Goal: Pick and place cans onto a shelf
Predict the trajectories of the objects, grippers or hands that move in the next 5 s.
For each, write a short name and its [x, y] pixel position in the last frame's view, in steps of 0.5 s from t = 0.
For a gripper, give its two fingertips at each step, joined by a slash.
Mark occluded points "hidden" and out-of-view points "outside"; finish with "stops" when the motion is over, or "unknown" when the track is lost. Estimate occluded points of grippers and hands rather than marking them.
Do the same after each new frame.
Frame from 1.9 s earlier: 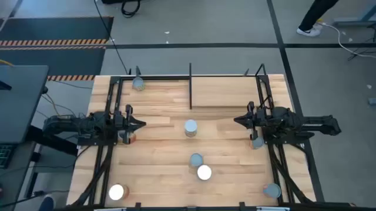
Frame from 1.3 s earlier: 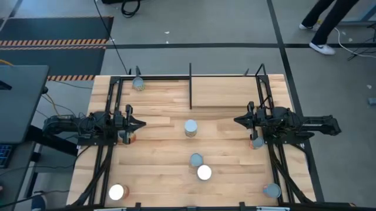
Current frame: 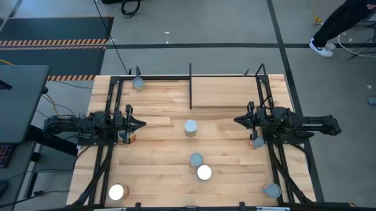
red and orange labelled can: [127, 136] [127, 136] [127, 136] [127, 136] [127, 136] [127, 136] [127, 136] [125, 136] [125, 136] [133, 141] [158, 146]
robot's left gripper: [146, 123]/[146, 125] [146, 123]/[146, 125] [146, 122]/[145, 123] [141, 117]/[141, 118] [120, 121]/[120, 127] [119, 129]/[125, 141] [121, 127]/[130, 137] [117, 129]/[127, 138] [118, 130]/[127, 139] [127, 136]/[134, 146] [148, 140]/[151, 150]

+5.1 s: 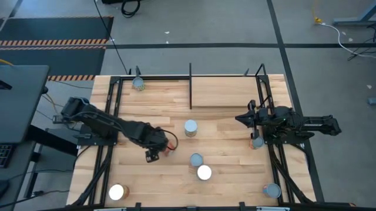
red and orange labelled can: [164, 147] [177, 140] [181, 136] [181, 136] [182, 137] [182, 137] [186, 138] [189, 138] [189, 123] [188, 107] [201, 87]
pale labelled can: [190, 128] [190, 128] [191, 127] [191, 127] [191, 127] [192, 128] [194, 128] [199, 130] stops
robot's left gripper: [151, 140]/[154, 151] [155, 135]/[158, 145] [155, 138]/[158, 147] [155, 135]/[157, 145] [140, 126]/[143, 136] [138, 123]/[142, 132] [138, 121]/[142, 130] [138, 120]/[142, 129] [136, 118]/[140, 127] [124, 94]/[126, 106] [125, 86]/[127, 97]
robot's right gripper: [235, 118]/[235, 117] [252, 96]/[252, 96] [218, 106]/[218, 106] [184, 119]/[185, 118] [165, 132]/[171, 125] [170, 132]/[178, 125] [175, 137]/[182, 127] [179, 140]/[187, 129] [175, 139]/[182, 130] [170, 110]/[178, 99] [192, 80]/[200, 72]

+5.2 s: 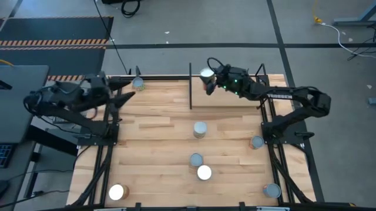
red and orange labelled can: [207, 79] [204, 73] [204, 76] [205, 82] [203, 89] [201, 92] stops
robot's left gripper: [133, 82]/[137, 93] [145, 72]/[150, 79] [153, 71]/[159, 78] [155, 72]/[161, 79] [157, 75]/[162, 82] [158, 78]/[163, 84] [161, 78]/[165, 85] [157, 124]/[157, 133] [122, 182]/[122, 192] [102, 200]/[103, 210] [108, 194]/[108, 202]
robot's right gripper: [200, 77]/[208, 69] [198, 70]/[206, 64] [197, 73]/[204, 66] [197, 81]/[205, 74] [196, 90]/[204, 82] [197, 92]/[204, 83] [197, 92]/[204, 80] [192, 123]/[196, 107] [197, 127]/[204, 112] [201, 137]/[207, 123] [202, 136]/[209, 124]

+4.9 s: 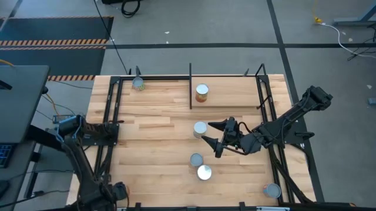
orange can with shiny lid: [120, 192] [136, 183] [151, 174] [168, 165] [187, 157] [190, 155] [190, 155] [190, 155] [190, 155] [190, 155] [192, 129]
robot's left gripper: [106, 196]/[106, 205] [119, 183]/[120, 191] [144, 167]/[145, 175] [160, 160]/[161, 168] [181, 141]/[183, 150] [163, 123]/[167, 134] [141, 101]/[149, 111] [131, 98]/[141, 107] [129, 100]/[139, 109] [129, 99]/[139, 108] [135, 101]/[144, 110]
robot's right gripper: [202, 136]/[209, 124] [202, 136]/[209, 123] [202, 143]/[207, 129] [206, 153]/[210, 138] [208, 157]/[210, 141] [199, 167]/[197, 150] [192, 170]/[183, 155] [191, 166]/[182, 151] [194, 165]/[183, 151] [194, 164]/[184, 151] [189, 153]/[182, 142]

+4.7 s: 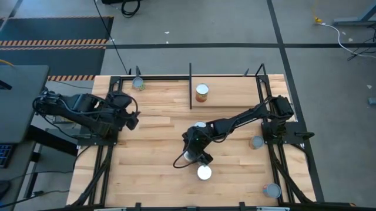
orange can with shiny lid: [190, 155] [194, 112] [197, 68] [205, 64] [207, 68] [205, 70] [202, 72] [200, 75] [200, 78] stops
robot's left gripper: [132, 103]/[140, 112] [137, 91]/[145, 101] [137, 62]/[146, 73] [135, 59]/[143, 69] [140, 56]/[147, 67] [148, 50]/[155, 61] [151, 50]/[159, 60] [151, 52]/[159, 62] [151, 52]/[159, 62] [151, 53]/[158, 63] [154, 57]/[160, 67]
robot's right gripper: [193, 163]/[184, 152] [183, 130]/[179, 117] [190, 66]/[197, 55] [201, 62]/[208, 54] [201, 71]/[209, 65] [203, 71]/[211, 65] [198, 72]/[205, 65] [195, 77]/[202, 70] stops

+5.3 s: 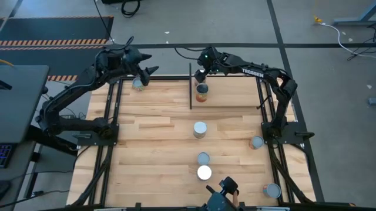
robot's left gripper: [151, 57]/[158, 67] [151, 59]/[157, 70] [151, 59]/[157, 70] [151, 62]/[157, 73] [157, 75]/[161, 87] [158, 79]/[162, 90] [157, 77]/[162, 87] [154, 77]/[160, 88] [154, 85]/[159, 97] [151, 87]/[157, 99] [149, 82]/[154, 94]
robot's right gripper: [197, 74]/[205, 65] [202, 76]/[210, 67] [197, 72]/[205, 62] [201, 90]/[208, 76] [203, 81]/[207, 68] [201, 89]/[203, 76] [201, 91]/[203, 78] [202, 90]/[204, 77] [206, 89]/[207, 75] [210, 90]/[211, 77] [209, 90]/[210, 77]

